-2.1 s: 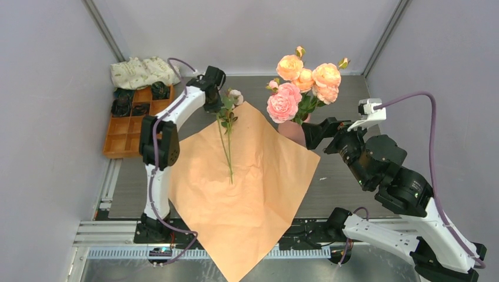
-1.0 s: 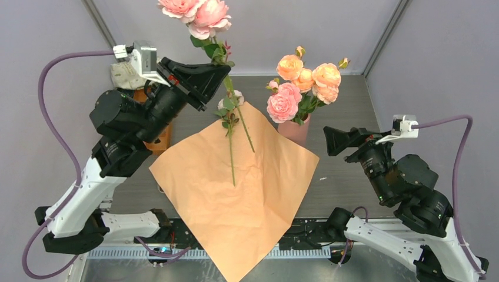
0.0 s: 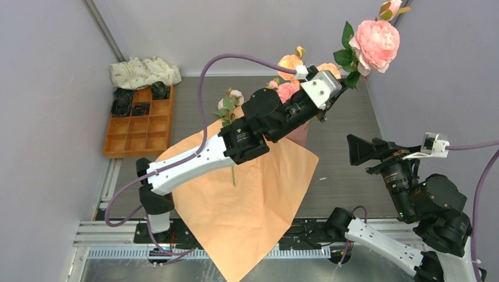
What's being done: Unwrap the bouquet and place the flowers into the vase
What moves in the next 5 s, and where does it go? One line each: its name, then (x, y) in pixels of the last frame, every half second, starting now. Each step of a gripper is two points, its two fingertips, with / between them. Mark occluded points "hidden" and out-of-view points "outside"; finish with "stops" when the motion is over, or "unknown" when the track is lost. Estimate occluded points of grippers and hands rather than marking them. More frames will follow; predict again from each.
pink rose stem: (357, 64) (350, 61) (322, 66) (315, 76) (317, 88) stops
robot's left gripper: (350, 81)/(351, 82) (341, 67)/(342, 68) (312, 75)/(313, 75) (306, 90)/(308, 91) (306, 100)/(317, 107) (293, 115)/(303, 121) (258, 135)/(268, 139) (219, 124)/(229, 122) (225, 117)/(233, 115) (223, 114)/(233, 113) (223, 118)/(230, 117)
robot's right gripper: (347, 133)/(371, 136) (345, 133)/(369, 135) (341, 132)/(366, 135) (337, 131)/(362, 134) (335, 132)/(360, 134) (332, 132)/(357, 134) (323, 130)/(349, 132) (323, 128)/(348, 130) (329, 127)/(354, 130) stops

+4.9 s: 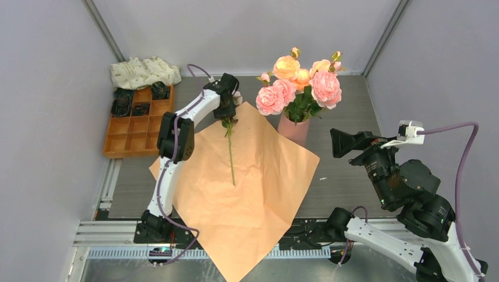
pale blush rose stem with white bud: (231, 136) (230, 136) (227, 106) (246, 86) (308, 82) (339, 73) (326, 60) (316, 80) (307, 82) (308, 92) (306, 99)
robot's left gripper: (222, 119)/(230, 117) (226, 118)/(227, 118) (223, 87)/(224, 87) (243, 78)/(244, 78) (301, 80)/(302, 81) (329, 65)/(330, 66) (321, 50)/(322, 51) (308, 78)/(309, 79) (299, 83)/(300, 84) (301, 96)/(303, 96) (294, 105)/(303, 109)
robot's right gripper: (330, 128)/(356, 130) (329, 128)/(354, 131) (327, 129)/(352, 131) (334, 131)/(358, 133) (337, 133)/(360, 136) (347, 133)/(370, 136) (347, 133)/(370, 137) (346, 134)/(370, 137) (345, 134)/(368, 137) stops

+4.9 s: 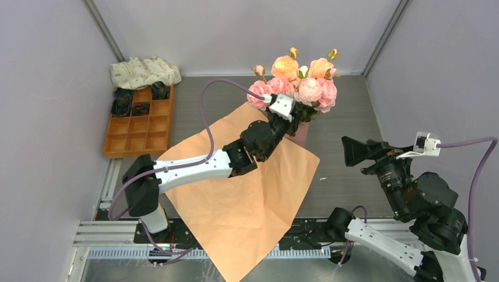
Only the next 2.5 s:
robot's left gripper: (295, 104)/(302, 107) (286, 104)/(299, 110) (281, 121)/(294, 129) (208, 115)/(224, 117) (171, 115)/(190, 114) (178, 117)/(197, 117)
robot's right gripper: (342, 135)/(366, 138) (341, 135)/(364, 138) (342, 131)/(367, 138) (344, 127)/(370, 137) (341, 118)/(371, 130) (349, 121)/(378, 134)

